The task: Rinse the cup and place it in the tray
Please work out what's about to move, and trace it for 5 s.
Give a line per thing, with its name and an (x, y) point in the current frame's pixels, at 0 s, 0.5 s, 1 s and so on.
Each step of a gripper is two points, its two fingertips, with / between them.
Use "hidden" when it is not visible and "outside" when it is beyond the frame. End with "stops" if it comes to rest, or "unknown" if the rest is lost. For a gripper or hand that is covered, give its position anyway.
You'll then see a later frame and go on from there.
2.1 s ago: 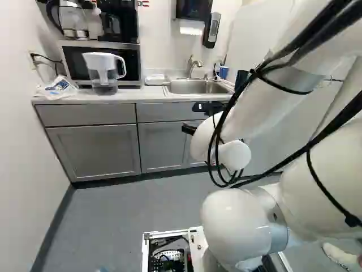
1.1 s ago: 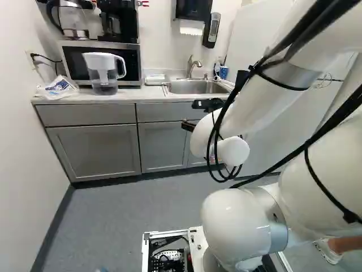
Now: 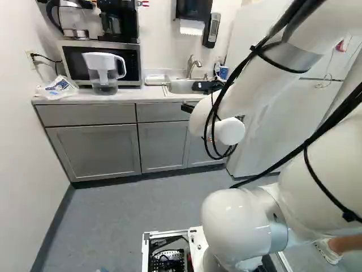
black robot gripper: (184, 105)/(212, 105) (184, 99)/(211, 99) (184, 92)/(211, 92) (184, 86)/(210, 86) (183, 80)/(210, 80) (183, 75)/(210, 75) (183, 70)/(210, 70) (184, 66)/(210, 66) (184, 61)/(210, 61) (184, 57)/(210, 57) (184, 52)/(210, 53)

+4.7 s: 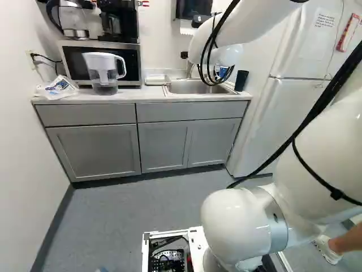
dark blue cup: (241, 80) (241, 80) (241, 80) (241, 80) (242, 81) (242, 81) (241, 82) (235, 83) (229, 83) (234, 85) (240, 87)
metal faucet handle: (191, 60) (191, 60) (191, 60) (191, 60) (191, 60) (188, 59) (185, 59) (177, 59) (168, 59) (169, 60) (172, 61)

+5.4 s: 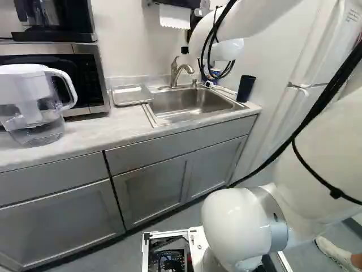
black robot gripper: (184, 50)/(210, 51) (184, 50)/(210, 51) (184, 50)/(210, 51) (184, 51)/(210, 51) (183, 51)/(208, 52) (182, 54)/(206, 55) (181, 56)/(204, 58) (180, 59)/(202, 61) (179, 61)/(200, 62) (178, 60)/(198, 62) (177, 58)/(197, 59)

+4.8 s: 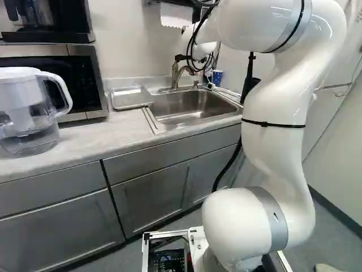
black robot gripper: (177, 59)/(197, 61) (177, 55)/(197, 57) (177, 53)/(197, 55) (179, 53)/(199, 55) (179, 54)/(201, 56) (180, 54)/(203, 57) (181, 60)/(204, 62) (181, 67)/(206, 70) (182, 76)/(208, 79) (183, 83)/(210, 86) (183, 82)/(210, 86)

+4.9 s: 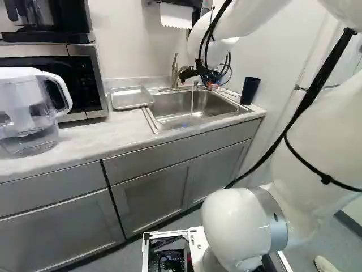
black robot gripper: (183, 83)/(210, 86) (183, 81)/(210, 86) (186, 77)/(212, 84) (189, 72)/(214, 81) (192, 67)/(217, 77) (196, 63)/(219, 72) (200, 61)/(224, 69) (205, 61)/(230, 67) (210, 61)/(235, 67) (216, 66)/(241, 70) (223, 71)/(249, 75)

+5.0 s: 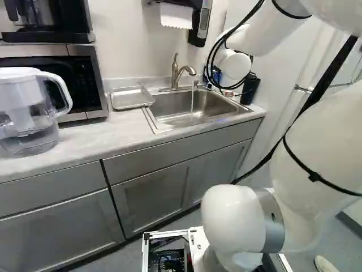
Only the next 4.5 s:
black robot gripper: (223, 71)/(249, 75) (229, 77)/(255, 81) (238, 81)/(262, 86) (242, 84)/(264, 90) (243, 87)/(262, 92) (242, 88)/(260, 94) (242, 89)/(259, 95) (243, 89)/(258, 94) (243, 89)/(256, 94) (243, 89)/(254, 94)

